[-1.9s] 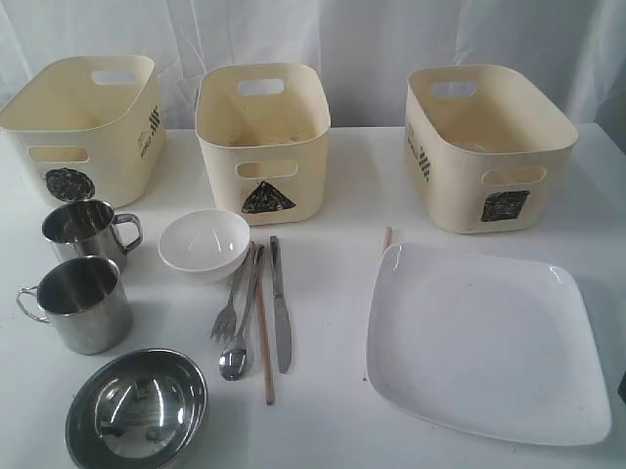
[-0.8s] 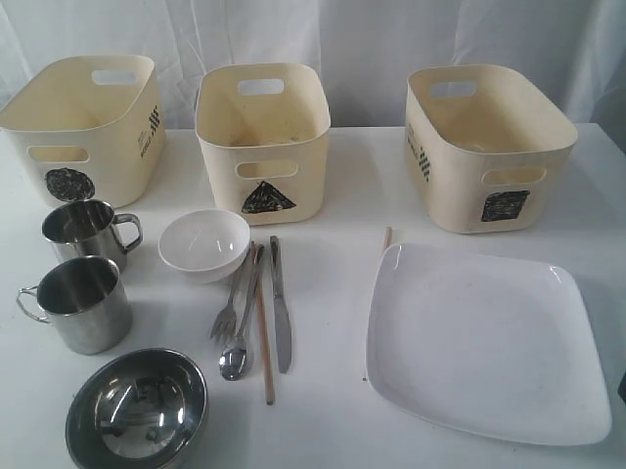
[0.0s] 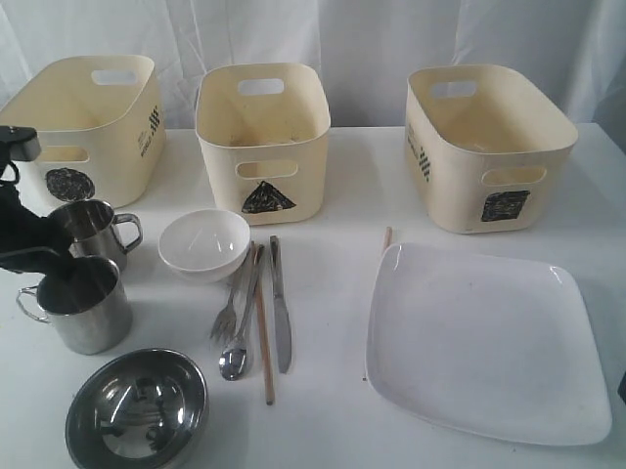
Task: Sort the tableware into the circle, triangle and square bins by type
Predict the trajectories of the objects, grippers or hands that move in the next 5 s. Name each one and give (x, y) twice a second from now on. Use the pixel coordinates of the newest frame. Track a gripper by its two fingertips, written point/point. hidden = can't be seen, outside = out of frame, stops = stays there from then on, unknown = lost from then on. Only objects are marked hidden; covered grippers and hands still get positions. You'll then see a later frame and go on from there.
steel mug: (82, 305) (83, 308) (41, 250) (45, 148) (55, 97) (76, 123) (84, 134) (84, 134) (84, 134) (84, 135) (83, 141)
steel mug: (89, 242) (89, 242) (89, 242) (89, 242) (89, 242) (89, 242) (89, 242) (86, 229) (61, 129) (45, 56) (66, 91)
robot's left gripper: (32, 262)/(87, 263) (60, 289)/(76, 289) (15, 226)/(24, 228) (6, 49)/(14, 51) (20, 59)/(57, 61) (30, 73)/(55, 73) outside/(51, 197) (50, 236)/(84, 234) (23, 116)/(36, 115) (31, 52)/(43, 53) (51, 73)/(79, 72)

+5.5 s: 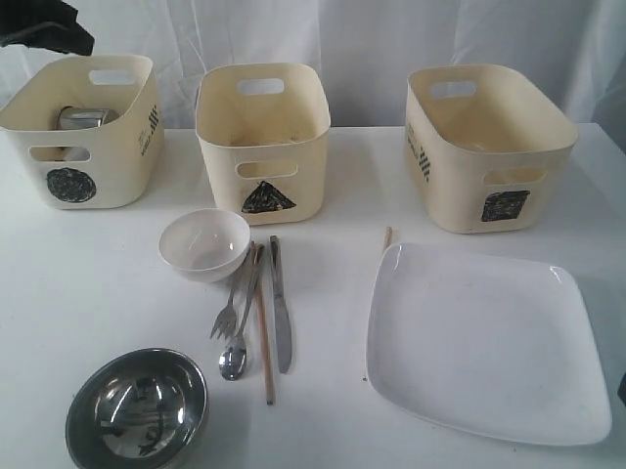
small white bowl: (204, 245) (204, 245) (204, 245) (204, 245) (193, 233) (70, 65) (64, 84) (66, 110) stops
robot's left gripper: (76, 41)/(103, 39) (118, 168)/(151, 154) (184, 202)/(223, 193) (162, 227)/(204, 227) (185, 239)/(191, 239) outside (31, 59)/(40, 60) (42, 69)/(81, 70) outside/(28, 54) outside/(26, 238) (72, 349)/(133, 355)

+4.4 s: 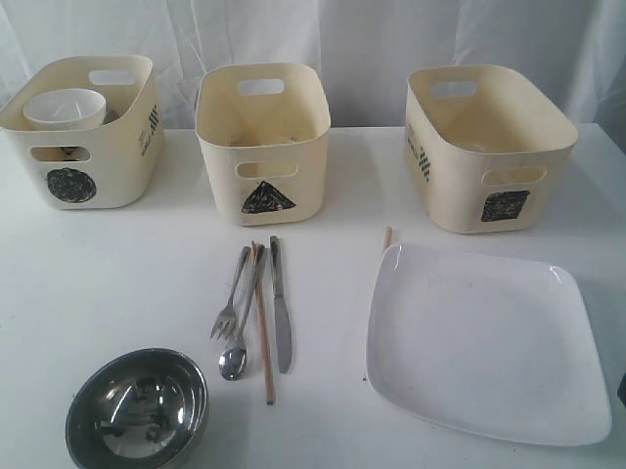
steel bowl: (137, 412) (137, 412) (137, 412) (132, 384) (103, 231) (73, 77) (72, 87) (70, 100) stops
robot's left gripper: outside (54, 347)/(117, 350) (92, 373)/(150, 381) (118, 363)/(130, 366) (11, 47)/(26, 48) (40, 61)/(52, 62) (25, 68)/(58, 68) outside outside stops

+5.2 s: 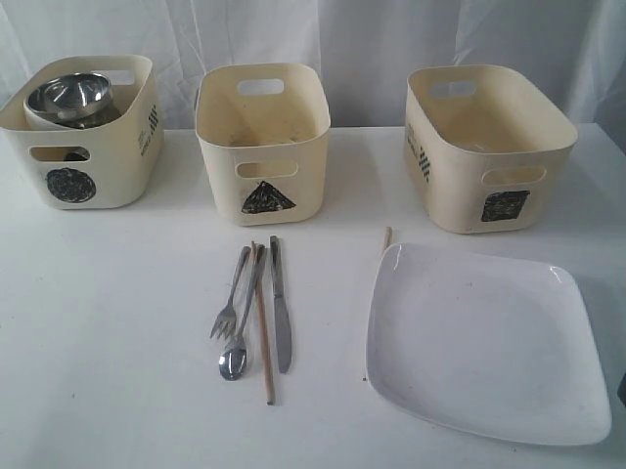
steel spoon: (243, 320) (243, 320) (243, 320) (243, 320) (243, 320) (243, 320) (243, 320) (243, 320) (235, 320) (232, 317) (248, 304)
wooden chopstick: (262, 322) (262, 322) (262, 322) (262, 322) (262, 322) (262, 322) (262, 322) (262, 322) (250, 324) (245, 325) (265, 320)
robot's right gripper: (623, 384)/(623, 384) (623, 384)/(623, 384) (623, 384)/(623, 384) outside (616, 269)/outside (355, 231)/(405, 211) (244, 266)/(299, 245) (217, 277)/(269, 260) (212, 298)/(254, 284) (221, 297)/(237, 291) (232, 294)/(236, 293)

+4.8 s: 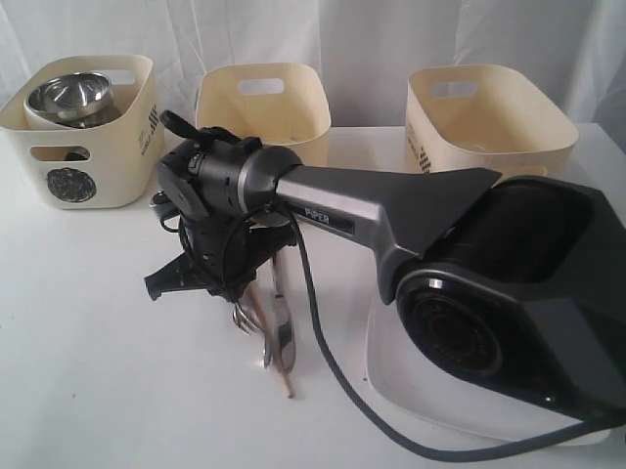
steel fork: (233, 293) (237, 281) (227, 200) (217, 119) (182, 78) (176, 68) (214, 70) (273, 66) (285, 51) (272, 79) (267, 154)
steel spoon: (246, 307) (250, 299) (241, 218) (232, 138) (198, 97) (192, 88) (231, 91) (288, 86) (296, 68) (274, 92) (262, 157)
robot's right gripper: (230, 292)/(233, 291) (234, 285)/(237, 284) (220, 138)/(224, 136) (216, 85)/(219, 83) (173, 61)/(177, 60) (171, 55)/(175, 54) (201, 50)/(205, 48) (300, 52)/(304, 51) (273, 15)/(276, 14) (265, 21)/(269, 20) (263, 15)/(276, 13)

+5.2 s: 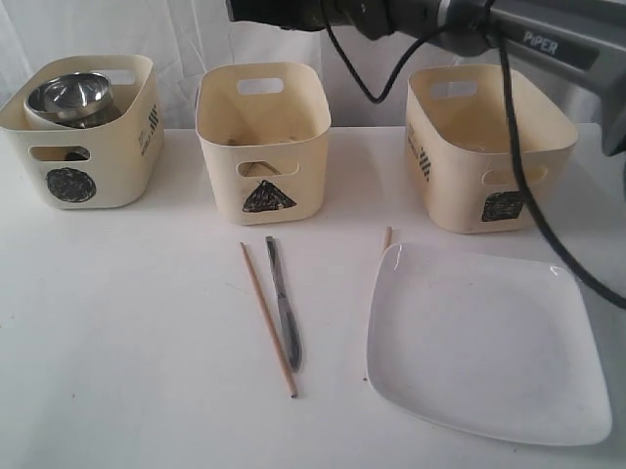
wooden chopstick: (269, 320) (269, 320) (269, 320) (269, 320) (264, 321) (256, 274) (305, 124) (306, 46) (290, 106) (276, 151) (272, 158)
steel table knife: (285, 306) (285, 306) (285, 306) (285, 306) (297, 291) (303, 284) stops
robot's right gripper: (275, 5)/(288, 2) (322, 100)/(335, 94) (263, 263)/(289, 247) (237, 291)/(264, 273) (244, 312)/(264, 298) (237, 292)/(241, 289) (300, 88)/(305, 88) outside (288, 10)/(301, 10) (313, 107)/(324, 99) (279, 227)/(301, 190)

